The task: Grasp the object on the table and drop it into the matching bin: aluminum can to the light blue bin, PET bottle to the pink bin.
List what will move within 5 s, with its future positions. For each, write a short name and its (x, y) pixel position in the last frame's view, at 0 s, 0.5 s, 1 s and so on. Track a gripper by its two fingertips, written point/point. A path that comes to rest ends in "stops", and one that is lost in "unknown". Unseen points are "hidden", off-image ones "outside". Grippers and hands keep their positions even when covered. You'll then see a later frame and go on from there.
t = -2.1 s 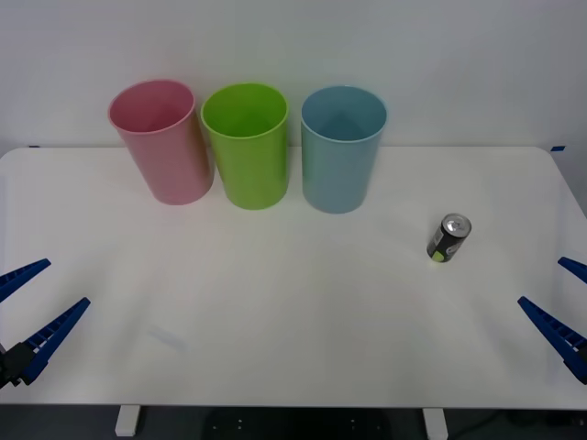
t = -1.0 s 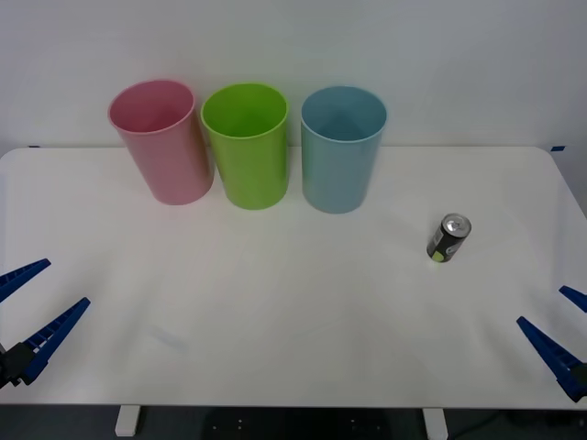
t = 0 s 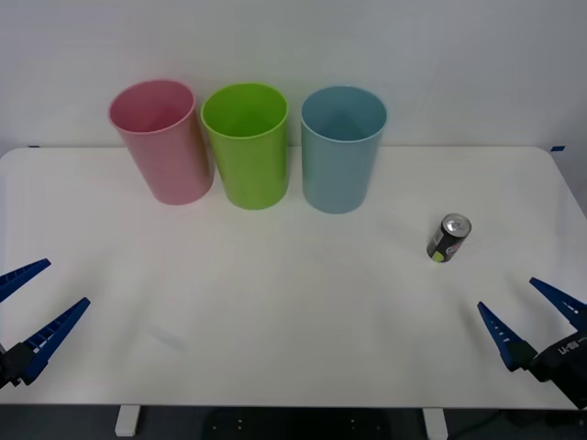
black aluminum can: (449, 238) (449, 238) (449, 238) (449, 238) (449, 238) (449, 238) (446, 240) (444, 236) (443, 230) (441, 203) (443, 161)
robot's right gripper: (485, 305)/(532, 283) (465, 285)/(510, 267) (446, 270)/(491, 254) (432, 258)/(476, 244) (421, 245)/(464, 231) (413, 236)/(456, 224) (420, 234)/(448, 226) (432, 231)/(436, 230) (431, 222)/(434, 221) (428, 194)/(431, 193) (427, 152)/(430, 151)

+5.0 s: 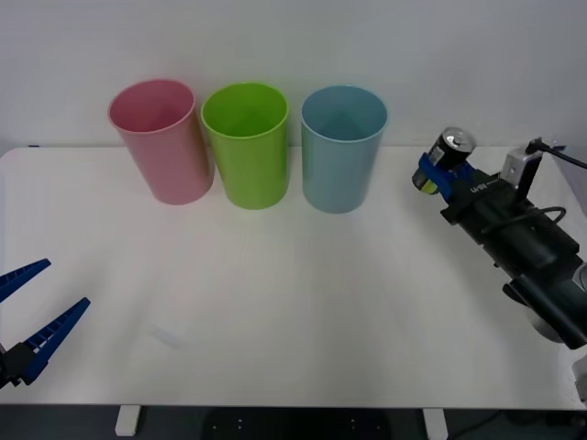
black aluminum can: (443, 161) (442, 119) (426, 83) (398, 68) (365, 64) (348, 99) hidden hidden hidden hidden hidden
robot's right gripper: (427, 152)/(430, 151) (425, 107)/(429, 106) (410, 70)/(413, 69) (378, 57)/(381, 55) (345, 57)/(348, 55) (333, 60)/(350, 54) (322, 65)/(363, 50) (345, 84)/(387, 65) (373, 127)/(416, 104) (406, 173)/(447, 138) (445, 233)/(486, 190)

